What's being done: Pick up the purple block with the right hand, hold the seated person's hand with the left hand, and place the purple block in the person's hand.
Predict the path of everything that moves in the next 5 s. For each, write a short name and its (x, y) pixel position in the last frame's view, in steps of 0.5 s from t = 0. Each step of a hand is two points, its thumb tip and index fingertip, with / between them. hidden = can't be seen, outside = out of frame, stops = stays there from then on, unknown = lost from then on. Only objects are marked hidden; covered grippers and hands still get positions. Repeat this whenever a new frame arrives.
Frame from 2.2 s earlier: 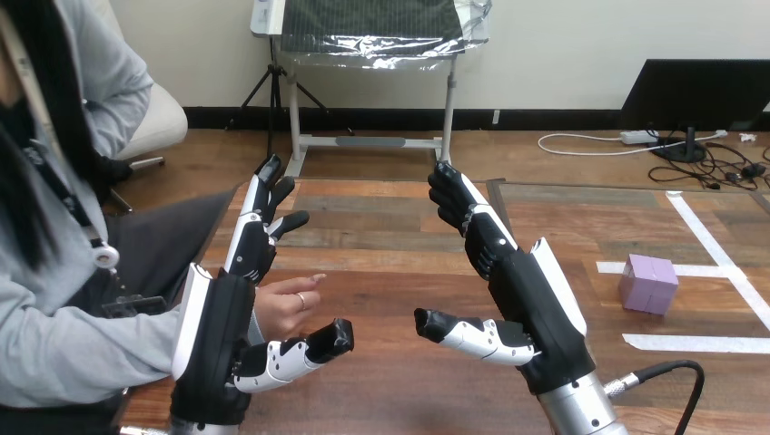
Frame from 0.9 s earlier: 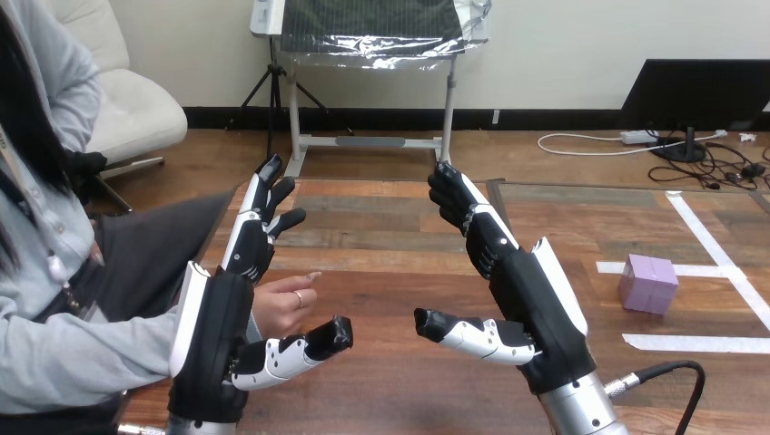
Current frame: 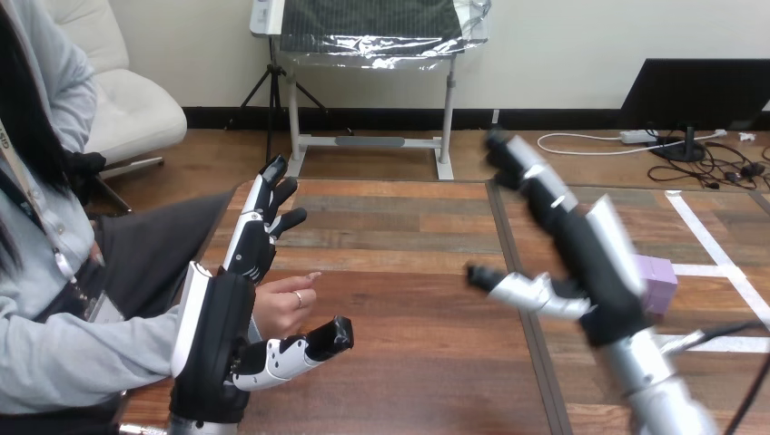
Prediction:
left robot hand: (347, 330)/(280, 160) (346, 329)/(280, 159) (345, 327)/(279, 159) (344, 326)/(278, 159) (343, 326)/(278, 159) (339, 325)/(272, 158) (334, 323)/(268, 157) (333, 327)/(268, 160) (333, 332)/(269, 164) (331, 334)/(268, 166) (329, 336)/(266, 168)
right robot hand: (470, 275)/(494, 132) (488, 252)/(515, 114) (505, 228)/(535, 96) (522, 204)/(555, 78) (545, 210)/(590, 100) (548, 219)/(602, 120) (550, 227)/(605, 135) (554, 240)/(609, 156) (560, 255)/(614, 178) (564, 263)/(617, 189) (567, 268)/(621, 196)

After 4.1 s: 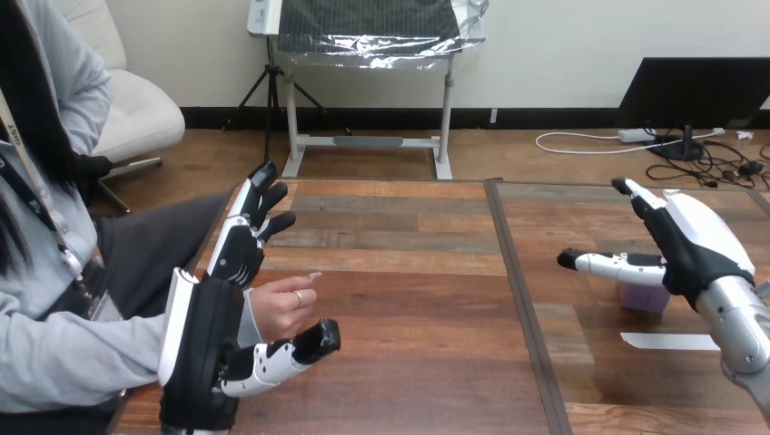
left robot hand: (333, 333)/(269, 165) (331, 335)/(267, 166) (328, 337)/(265, 168) (326, 339)/(263, 169) (321, 344)/(258, 175) (316, 349)/(254, 179) (313, 351)/(254, 180) (309, 356)/(251, 181) (303, 363)/(247, 182) (295, 375)/(237, 179) (290, 393)/(235, 185)
right robot hand: (561, 258)/(615, 183) (564, 264)/(618, 190) (568, 269)/(621, 198) (571, 274)/(624, 205) (581, 279)/(632, 209) (589, 284)/(639, 212) (593, 289)/(643, 217) (597, 296)/(647, 223) (606, 306)/(651, 234) (620, 309)/(656, 241) (633, 311)/(660, 255)

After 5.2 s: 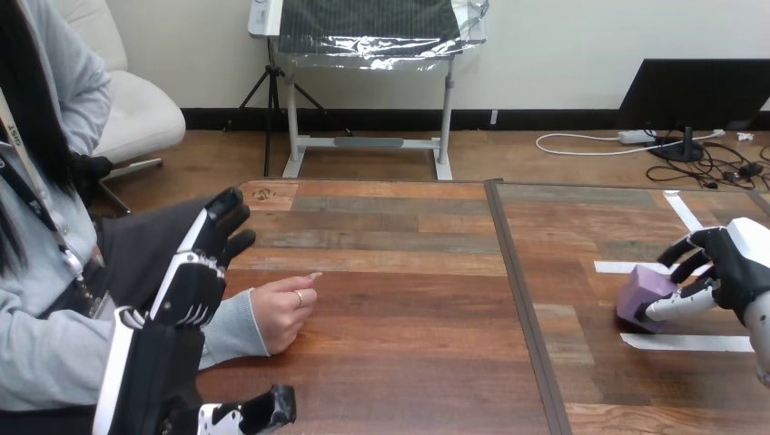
purple block: (646, 298) (635, 300) (624, 303) (617, 304) (617, 304) (617, 303) stops
left robot hand: (289, 401)/(237, 191) (290, 402)/(238, 193) (292, 403)/(240, 196) (295, 401)/(243, 194) (302, 395)/(248, 185) (305, 393)/(252, 186) (307, 390)/(256, 187) (309, 388)/(259, 187) (308, 388)/(259, 187) (311, 388)/(260, 187) (318, 385)/(266, 185)
right robot hand: (638, 312)/(661, 263) (634, 324)/(658, 277) (631, 335)/(656, 291) (628, 340)/(654, 297) (626, 335)/(653, 293) (618, 330)/(655, 284) (611, 324)/(656, 274) (605, 319)/(656, 266) (602, 317)/(654, 264) (596, 312)/(648, 259) (585, 304)/(636, 249)

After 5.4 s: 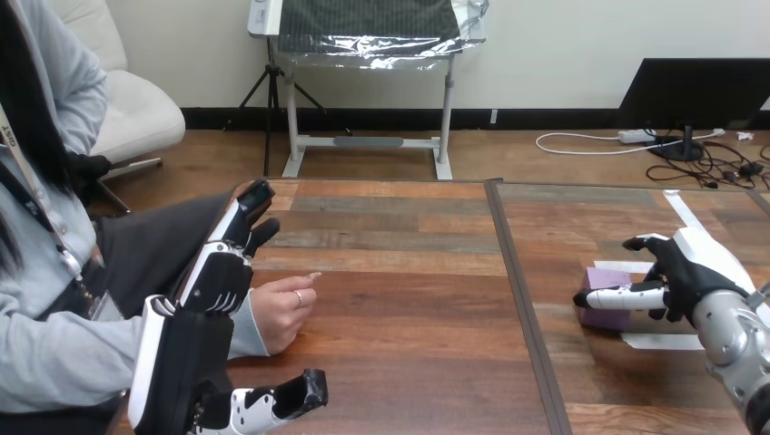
left robot hand: (321, 385)/(267, 184) (322, 384)/(266, 183) (322, 383)/(265, 182) (322, 382)/(265, 181) (322, 382)/(265, 181) (323, 381)/(265, 181) (325, 379)/(265, 181) (333, 379)/(271, 181) (340, 379)/(276, 182) stops
right robot hand: (576, 299)/(624, 245) (574, 301)/(622, 247) (573, 302)/(620, 248) (571, 302)/(617, 248) (570, 301)/(615, 245) (578, 308)/(618, 253) (589, 318)/(621, 263) (602, 323)/(630, 274) (617, 332)/(635, 284) (622, 332)/(636, 287) (616, 324)/(632, 279)

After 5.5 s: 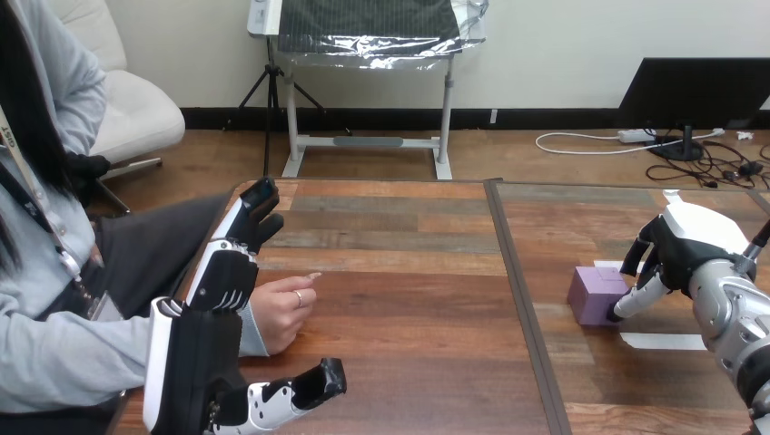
purple block: (598, 296) (598, 296) (595, 295) (588, 293) (588, 293) (588, 293) (588, 293) (588, 293) (588, 293) (584, 298) (581, 302)
right robot hand: (610, 315)/(627, 272) (595, 311)/(622, 268) (574, 307)/(609, 249) (561, 301)/(597, 219) (555, 293)/(592, 205) (551, 287)/(590, 202) (556, 293)/(594, 207) (567, 302)/(605, 213) (569, 312)/(598, 231) (566, 318)/(583, 252) (569, 323)/(581, 269)

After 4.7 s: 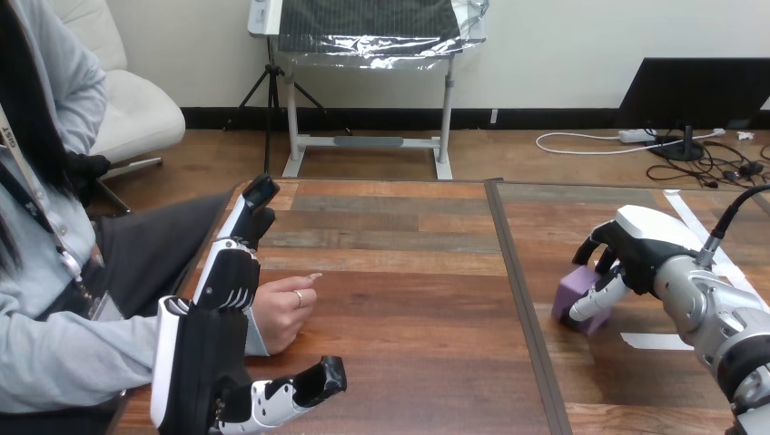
purple block: (582, 300) (583, 301) (585, 300) (580, 292) (574, 277) (570, 261) (566, 245) (558, 219) (543, 201) (526, 197) (513, 198)
left robot hand: (340, 371)/(273, 181) (346, 371)/(278, 183) (354, 371)/(285, 184) (356, 370)/(287, 184) (354, 368)/(285, 185) (353, 366)/(285, 186) (352, 364)/(284, 188) (357, 352)/(284, 190) (355, 344)/(279, 193) (337, 345)/(269, 201) (318, 350)/(260, 208)
right robot hand: (564, 321)/(577, 261) (572, 322)/(586, 268) (576, 321)/(591, 268) (570, 312)/(585, 260) (563, 297)/(579, 246) (558, 280)/(577, 230) (552, 263)/(576, 214) (541, 236)/(570, 187) (526, 219)/(558, 169) (510, 215)/(543, 165) (497, 216)/(532, 165)
person's hand: (318, 275)/(315, 294) (318, 275)/(315, 294) (318, 275)/(315, 294) (318, 275)/(315, 294) (318, 278)/(315, 297) (318, 285)/(314, 302) (318, 293)/(313, 308) stops

